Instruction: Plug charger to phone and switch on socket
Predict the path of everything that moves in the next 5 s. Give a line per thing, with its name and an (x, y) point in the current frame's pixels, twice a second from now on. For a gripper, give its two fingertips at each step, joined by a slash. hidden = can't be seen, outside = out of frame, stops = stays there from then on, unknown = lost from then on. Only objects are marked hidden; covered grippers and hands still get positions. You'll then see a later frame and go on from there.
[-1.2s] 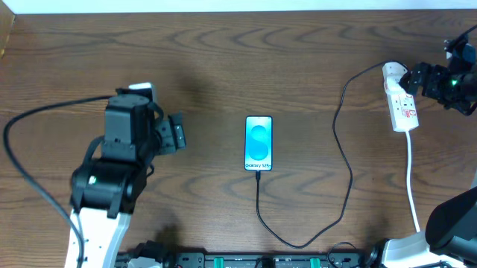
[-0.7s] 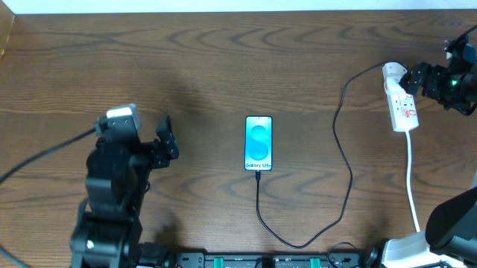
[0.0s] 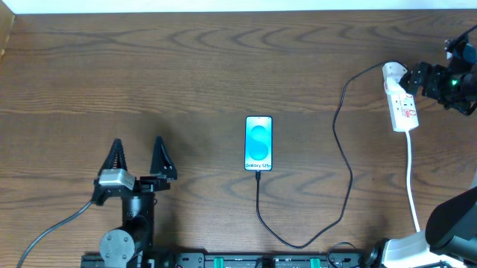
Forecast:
robot's left gripper: (121, 139)/(158, 137) (136, 152)/(169, 147) (140, 152)/(173, 149) stops
robot's right gripper: (402, 82)/(438, 94) (402, 82)/(438, 94) (402, 82)/(438, 94) (402, 82)/(438, 94) (402, 82)/(438, 94) (389, 65)/(425, 71) (362, 113)/(400, 111) (357, 148)/(396, 145) (366, 149)/(409, 148) stops

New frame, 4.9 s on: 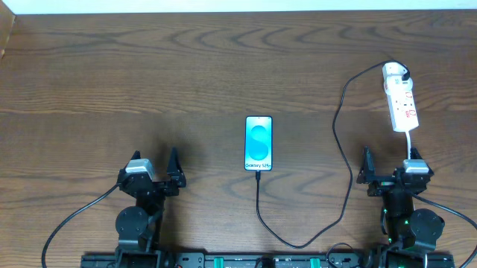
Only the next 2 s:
robot's right gripper: (367, 149)/(410, 148) (353, 151)/(394, 146) stops

